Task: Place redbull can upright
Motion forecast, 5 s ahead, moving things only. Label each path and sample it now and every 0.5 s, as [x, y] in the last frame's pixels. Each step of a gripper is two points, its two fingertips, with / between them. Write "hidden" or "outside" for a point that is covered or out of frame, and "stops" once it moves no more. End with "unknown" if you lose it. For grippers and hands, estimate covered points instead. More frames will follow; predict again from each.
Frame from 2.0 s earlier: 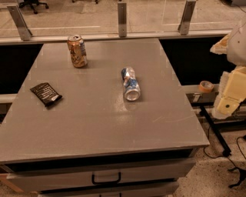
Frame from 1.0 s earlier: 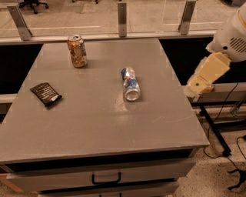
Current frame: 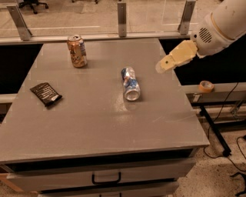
crumpled blue and silver Red Bull can: [131, 84] [131, 84] [131, 84] [131, 84] [131, 84] [131, 84] [131, 84] [130, 82] [126, 77] [123, 72] [122, 69]
robot gripper: [158, 69]/[200, 56] [150, 67]/[196, 60] [138, 64]/[188, 65] [120, 69]/[172, 69] [108, 70]/[159, 67] [105, 73]/[153, 70] [109, 77]/[150, 73] [118, 79]/[136, 76] [115, 72]/[131, 68] [112, 64]/[125, 60] [111, 59]/[123, 55]

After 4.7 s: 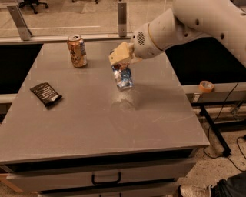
crumpled blue and silver Red Bull can: [122, 70] [122, 68] [122, 65] [122, 63] [122, 63] [122, 63] [124, 63] [126, 63] [127, 65] [128, 66] [128, 67]
robot gripper: [111, 62]/[124, 58] [111, 58]/[123, 54] [111, 55]/[121, 50] [111, 53]/[120, 48] [111, 53]/[119, 47] [112, 54]/[119, 48] [115, 56]/[121, 48] [118, 58]/[124, 49] [120, 60]/[125, 51] [120, 62]/[126, 53] [121, 65]/[131, 51]

